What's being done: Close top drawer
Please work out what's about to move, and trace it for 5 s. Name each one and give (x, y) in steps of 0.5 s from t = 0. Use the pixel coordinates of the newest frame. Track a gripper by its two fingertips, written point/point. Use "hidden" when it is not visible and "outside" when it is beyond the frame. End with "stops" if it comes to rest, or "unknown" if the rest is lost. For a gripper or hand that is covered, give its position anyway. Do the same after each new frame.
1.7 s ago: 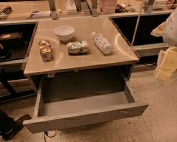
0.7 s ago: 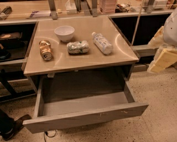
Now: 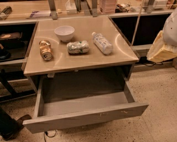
robot gripper with yellow fingers: (147, 56)/(149, 59) (150, 61)/(151, 64) (152, 66)/(154, 69) (152, 92)/(154, 95) (144, 113)/(146, 117) (141, 116)/(143, 120) (131, 121)/(132, 124) (124, 118)/(126, 122) (120, 116)/(121, 119) stops

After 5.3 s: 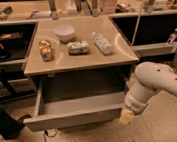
gray top drawer: (84, 97) (83, 89) (83, 86) (83, 86) (83, 86) (83, 86) (83, 86) (83, 85) (82, 84) (82, 82) (82, 82)
robot gripper with yellow fingers: (122, 110)/(122, 124) (123, 102)/(121, 130) (123, 102)/(121, 130) (122, 109)/(121, 123) (120, 114)/(121, 118) (117, 109)/(118, 112) (114, 103)/(115, 105) (114, 101)/(115, 104) (114, 100)/(115, 103) (114, 99)/(115, 101) (114, 98)/(116, 101)

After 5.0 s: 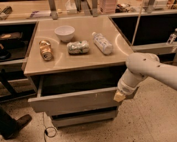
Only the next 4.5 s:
gray top drawer: (82, 82) (82, 80) (81, 75) (81, 75) (81, 75) (81, 75) (81, 75) (81, 75) stops
robot gripper with yellow fingers: (114, 98)/(116, 101) (117, 91)/(115, 108) (118, 86)/(115, 112) (116, 92)/(115, 107) (114, 99)/(115, 102) (113, 95)/(115, 98) (112, 89)/(113, 92) (111, 87)/(112, 90) (110, 85)/(112, 88) (110, 85)/(112, 88)

